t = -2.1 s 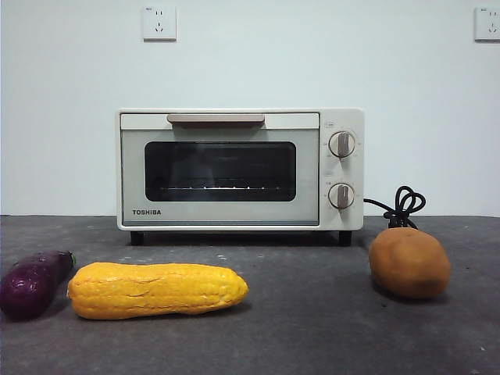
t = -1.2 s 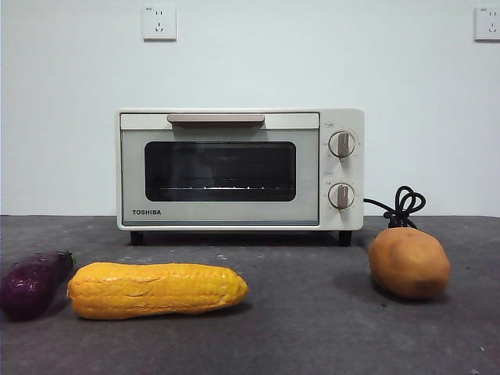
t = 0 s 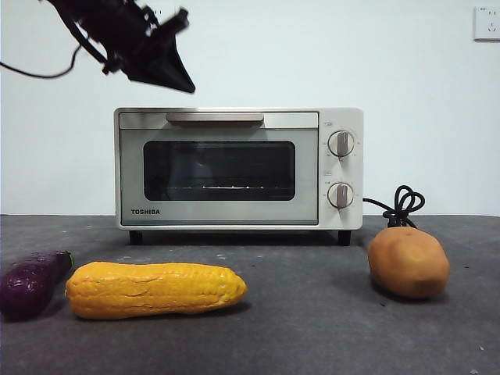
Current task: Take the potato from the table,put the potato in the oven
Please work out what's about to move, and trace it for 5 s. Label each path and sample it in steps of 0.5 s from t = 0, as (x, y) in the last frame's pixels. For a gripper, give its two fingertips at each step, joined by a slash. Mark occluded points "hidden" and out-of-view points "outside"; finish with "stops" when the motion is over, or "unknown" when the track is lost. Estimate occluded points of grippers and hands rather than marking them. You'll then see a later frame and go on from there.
brown potato: (409, 263) (409, 263) (409, 263) (409, 263) (409, 263) (411, 262) (352, 151) (266, 153) (272, 166) (271, 170) (259, 173)
oven door with glass window: (220, 169) (220, 169) (213, 190) (211, 233) stops
left gripper: (192, 91)/(195, 89) (203, 115)/(205, 112) (204, 138)/(207, 135) (182, 10)/(185, 8) outside outside outside outside outside outside outside
right gripper: outside outside outside (452, 45)/(498, 63) (366, 213)/(454, 227) (372, 265)/(446, 259) (318, 146)/(388, 153) (239, 146)/(293, 163) (249, 162)/(295, 177) (248, 151)/(305, 172) (268, 99)/(337, 129)

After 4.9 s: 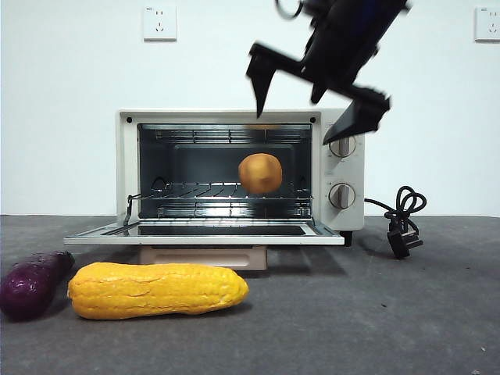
oven door with glass window: (211, 234) (211, 234) (211, 234) (212, 227) (213, 207) (219, 176) (220, 169) stops
left gripper: outside (51, 21)/(54, 19) (73, 169)/(76, 166) (93, 233)/(95, 230) (109, 227)/(112, 224) (124, 182)/(126, 178) (108, 62)/(110, 60) outside outside outside outside
right gripper: (259, 117)/(324, 144) (305, 30)/(386, 72) outside outside outside outside outside outside outside outside outside

